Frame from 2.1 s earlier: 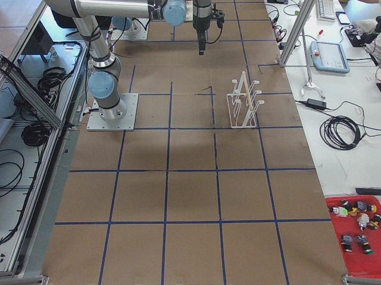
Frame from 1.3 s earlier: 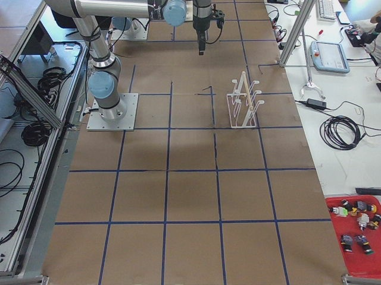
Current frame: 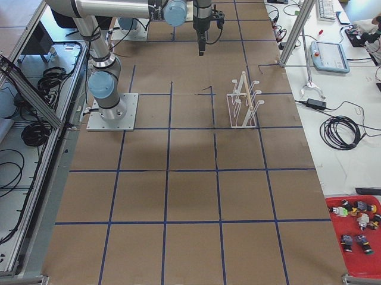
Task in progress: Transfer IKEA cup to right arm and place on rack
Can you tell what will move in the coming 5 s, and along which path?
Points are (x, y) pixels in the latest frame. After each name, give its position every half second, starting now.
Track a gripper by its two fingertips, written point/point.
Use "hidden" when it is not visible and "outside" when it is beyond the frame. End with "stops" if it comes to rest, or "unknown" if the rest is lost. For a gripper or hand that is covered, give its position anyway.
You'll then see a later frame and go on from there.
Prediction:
robot's left gripper: outside outside outside outside/(205, 6) (205, 7)/(204, 13) (202, 10)/(203, 17) (202, 10)/(202, 16) (203, 13)/(203, 13) (204, 4)/(204, 4) outside outside
robot's right gripper: (200, 43)/(201, 55) (200, 44)/(201, 56) (200, 44)/(201, 56) (200, 44)/(201, 56) (200, 44)/(202, 56) (201, 44)/(202, 56) (203, 43)/(204, 55) (212, 39)/(213, 53) (221, 28)/(222, 44) (222, 21)/(221, 39) (222, 15)/(218, 33)

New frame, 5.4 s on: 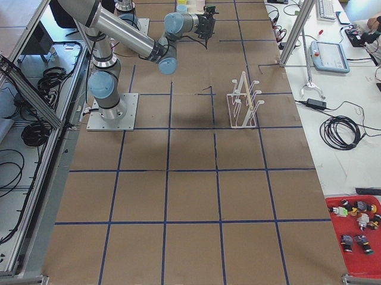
white cup: hidden hidden (221, 4) (217, 10) (215, 13) (214, 14) (214, 15) (214, 15) (214, 15) (216, 16) (220, 20)
robot's left gripper: outside outside (218, 0)/(218, 0) (211, 11)/(211, 11) (209, 12)/(209, 12) (208, 13)/(208, 13) (208, 13)/(208, 13) (208, 13)/(208, 13) (208, 13)/(208, 13) (209, 12)/(208, 12) (214, 9)/(205, 9)
robot's right gripper: (218, 14)/(214, 32) (221, 15)/(215, 31) (224, 17)/(217, 33) (223, 18)/(214, 32) (218, 17)/(209, 30) (218, 14)/(209, 27) (220, 13)/(211, 26) (221, 12)/(213, 24) (221, 13)/(214, 23) stops

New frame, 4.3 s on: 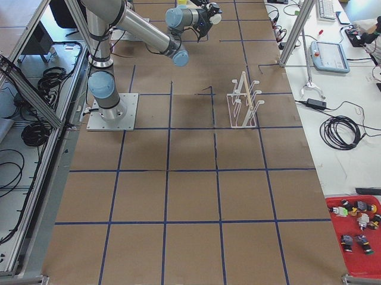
white cup: (214, 15) (218, 18) (223, 22) (227, 26) (238, 37) (249, 49) (257, 59) (258, 66) (260, 74) (258, 80) (255, 86)
robot's left gripper: (209, 12)/(208, 12) (212, 11)/(206, 11) (217, 4)/(207, 6) outside outside outside outside outside outside outside (180, 2)/(179, 9)
robot's right gripper: (221, 14)/(215, 23) (221, 13)/(215, 22) (224, 13)/(217, 22) (234, 20)/(228, 30) (243, 27)/(240, 40) (256, 38)/(257, 51) (262, 55)/(265, 65) (265, 65)/(268, 74) (265, 68)/(269, 78) (263, 72)/(266, 82) (260, 71)/(264, 83)

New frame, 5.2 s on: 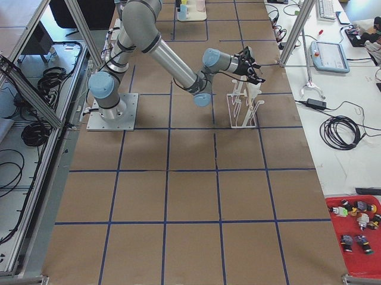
light blue cup: (182, 12) (182, 12) (182, 12) hidden hidden hidden hidden (231, 2) (228, 5) (221, 11) (218, 15)
robot's left gripper: (181, 6)/(180, 13) (182, 10)/(181, 17) (183, 12)/(182, 17) (187, 8)/(187, 8) outside outside outside outside (220, 7)/(219, 7) (215, 12)/(215, 12) (212, 15)/(212, 15)
robot's right gripper: (261, 68)/(265, 81) (261, 54)/(266, 67) (254, 35)/(256, 52) (242, 26)/(241, 45) (233, 20)/(228, 39) (228, 14)/(223, 31) (226, 14)/(220, 30) (226, 15)/(220, 31) (225, 18)/(218, 33) (222, 21)/(213, 34) (222, 19)/(211, 31)

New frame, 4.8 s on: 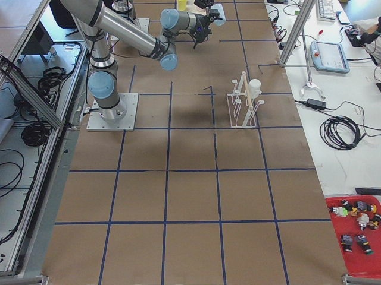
light blue cup: (218, 14) (218, 16) (218, 17) (218, 17) (218, 18) (218, 19) (218, 19) (219, 19) (226, 25) (239, 36) (252, 47)
robot's left gripper: (213, 14)/(212, 14) (212, 15)/(211, 15) (212, 15)/(211, 16) (212, 15)/(211, 16) (212, 15)/(211, 15) (212, 15)/(211, 15) (214, 15)/(210, 15) (217, 10)/(206, 11) outside outside outside
robot's right gripper: (222, 20)/(212, 32) (222, 19)/(211, 30) (225, 18)/(213, 29) (226, 17)/(215, 27) (225, 16)/(214, 26) (224, 17)/(216, 25) (224, 17)/(215, 24) (224, 17)/(216, 25) (231, 21)/(223, 29) (245, 31)/(239, 43) (257, 41)/(254, 55)

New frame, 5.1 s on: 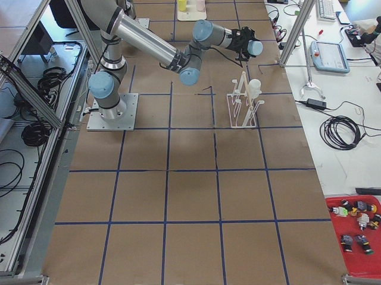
light blue cup: (254, 48) (265, 66) (269, 80) (267, 89) (266, 96) (265, 99) (265, 99) (265, 99) (264, 98) (264, 98) (260, 104)
robot's right gripper: (259, 44)/(256, 57) (271, 63)/(271, 77) (274, 75)/(276, 86) (271, 83)/(274, 94) (270, 91)/(272, 102) (269, 93)/(272, 104) (269, 93)/(271, 103) (269, 93)/(271, 103) (269, 91)/(271, 101) (267, 93)/(270, 102) (266, 91)/(269, 104)

